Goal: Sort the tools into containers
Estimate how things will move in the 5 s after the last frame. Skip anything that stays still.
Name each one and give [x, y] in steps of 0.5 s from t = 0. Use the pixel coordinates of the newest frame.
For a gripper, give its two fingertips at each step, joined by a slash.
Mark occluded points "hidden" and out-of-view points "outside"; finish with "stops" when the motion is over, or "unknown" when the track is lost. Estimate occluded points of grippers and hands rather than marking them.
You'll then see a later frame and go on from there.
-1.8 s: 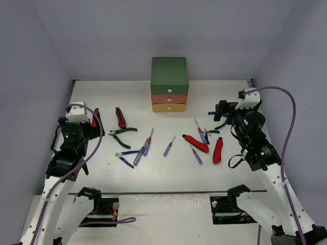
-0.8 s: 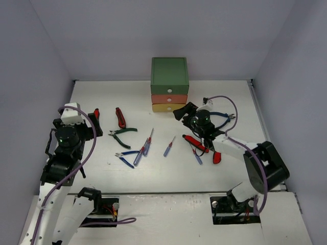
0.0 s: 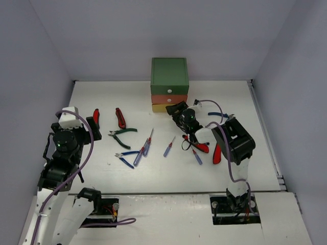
yellow drawer: [169, 107] [169, 107] [169, 107] [169, 107] [169, 107] [167, 112] [165, 116] stops
robot's left gripper: [76, 126]/[96, 123] [76, 128]/[96, 125] [76, 129]/[96, 126] [76, 130]/[96, 127] [76, 130]/[96, 127] [77, 131]/[97, 128] [79, 133]/[98, 130] [80, 133]/[99, 130] [80, 133]/[99, 130] [84, 133]/[103, 130] [87, 132]/[106, 131]
robot's right gripper: [168, 107]/[173, 112] [168, 109]/[171, 113] [168, 106]/[171, 110] [167, 107]/[169, 110] [168, 109]/[169, 110] [166, 118]/[166, 119] [163, 126]/[164, 127] [163, 127]/[167, 131] [174, 122]/[180, 125] [212, 128]/[219, 131] [209, 136]/[215, 138]

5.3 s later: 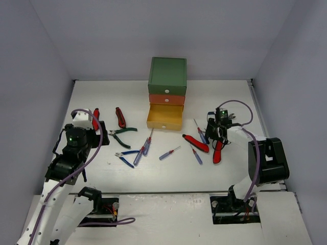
small black pliers: [210, 135] [210, 135] [204, 126] [182, 118] [166, 114] [165, 114] [165, 119] [164, 122] stops
robot's left gripper: [87, 132]/[106, 131] [87, 132]/[106, 131] [88, 132]/[106, 131] [88, 134]/[106, 132] [87, 138]/[105, 136] [86, 139]/[105, 137] [86, 139]/[105, 137] [86, 139]/[105, 137] [82, 139]/[101, 137] [68, 137]/[88, 132] [67, 138]/[88, 132]
robot's right gripper: [207, 137]/[212, 138] [207, 137]/[209, 138] [205, 127]/[206, 127] [174, 108]/[175, 108] [164, 116]/[165, 115] [164, 118]/[164, 117] [165, 123]/[166, 123] [163, 125]/[169, 121] [142, 127]/[147, 121] [127, 167]/[131, 160] [126, 164]/[128, 162]

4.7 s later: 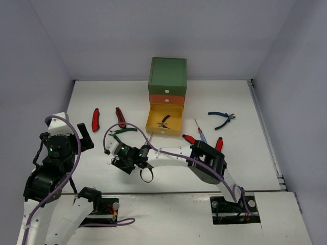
green pliers: [122, 136] [122, 136] [122, 136] [122, 136] [122, 136] [122, 136] [122, 136] [124, 133] [146, 120] [158, 115] [163, 114]
robot's left gripper: [67, 137]/[88, 132] [67, 138]/[88, 132] [67, 136]/[88, 131] [76, 135]/[96, 130] [91, 142]/[109, 136] [104, 144]/[117, 137] [113, 145]/[121, 140] [118, 142]/[119, 141] [144, 121]/[144, 121] [157, 119]/[158, 118] [159, 121]/[159, 120]
robot's right gripper: [127, 167]/[130, 160] [127, 163]/[127, 163] [131, 137]/[132, 136] [159, 119]/[159, 119] [159, 123]/[164, 120] [172, 116]/[179, 112] [180, 131]/[187, 127] [180, 130]/[188, 126] [183, 127]/[192, 123] [188, 129]/[197, 125] [194, 129]/[204, 126]

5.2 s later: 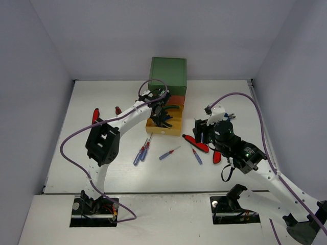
green pliers: [165, 113] [164, 118] stops
large dark blue pliers: [222, 118] [222, 118] [222, 118] [222, 118] [221, 116] [217, 113] [189, 112] [172, 112] [168, 111] [165, 113] [165, 114]
robot's left gripper: [161, 120]/[162, 120] [160, 123]/[165, 119] [159, 113]/[168, 109] [128, 120]/[143, 119] [112, 124]/[129, 125] [116, 124]/[132, 125] [120, 121]/[136, 123] [111, 125]/[127, 125] [108, 128]/[124, 128] stops
robot's right gripper: [194, 129]/[205, 126] [197, 129]/[208, 126] [216, 119]/[227, 122] [223, 119]/[231, 124] [220, 122]/[224, 125] [224, 121]/[224, 121] [192, 116]/[193, 115] [176, 119]/[177, 119] [172, 119]/[172, 119] [166, 113]/[172, 119] [161, 120]/[169, 121]

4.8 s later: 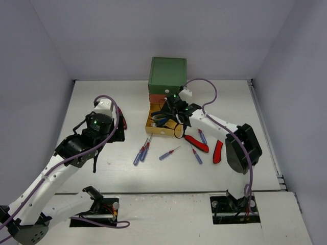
yellow drawer: [165, 119] [165, 119] [165, 118] [166, 113] [167, 110] [167, 109] stops
robot's left gripper: [105, 129]/[121, 130] [106, 129]/[122, 129] [104, 128]/[120, 129] [102, 130]/[119, 130] [100, 133]/[117, 132] [98, 134]/[114, 133] [97, 134]/[113, 133] [97, 134]/[113, 133] [96, 135]/[113, 133] [96, 134]/[112, 132] [93, 135]/[109, 133]
robot's right gripper: [164, 112]/[171, 116] [162, 137]/[169, 136] [162, 133]/[170, 133] [165, 117]/[173, 117] [161, 114]/[173, 114] [161, 112]/[174, 112] [160, 106]/[174, 107] [161, 106]/[175, 107] [164, 105]/[179, 107] [170, 100]/[188, 102] [166, 104]/[179, 105]

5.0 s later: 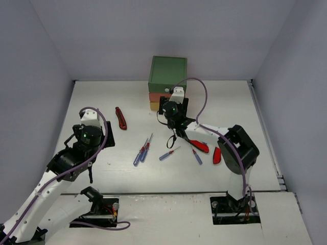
red drawer: [167, 97] [167, 97] [167, 97] [167, 97] [167, 97] [168, 99] [167, 105] [167, 108] stops
robot's left gripper: [93, 135]/[109, 133] [93, 135]/[110, 133] [93, 135]/[109, 133] [94, 136]/[111, 135] [94, 138]/[110, 136] [94, 138]/[110, 136] [94, 138]/[110, 137] [95, 139]/[111, 138] [96, 139]/[112, 138] [101, 135]/[117, 135] [104, 136]/[120, 136]
robot's right gripper: [166, 104]/[180, 105] [164, 99]/[175, 100] [165, 95]/[175, 97] [166, 98]/[174, 100] [167, 97]/[171, 98] [167, 98]/[169, 99] [167, 112]/[169, 112] [166, 122]/[169, 123] [166, 118]/[181, 120] [215, 127]/[227, 135] [214, 142]/[224, 150]

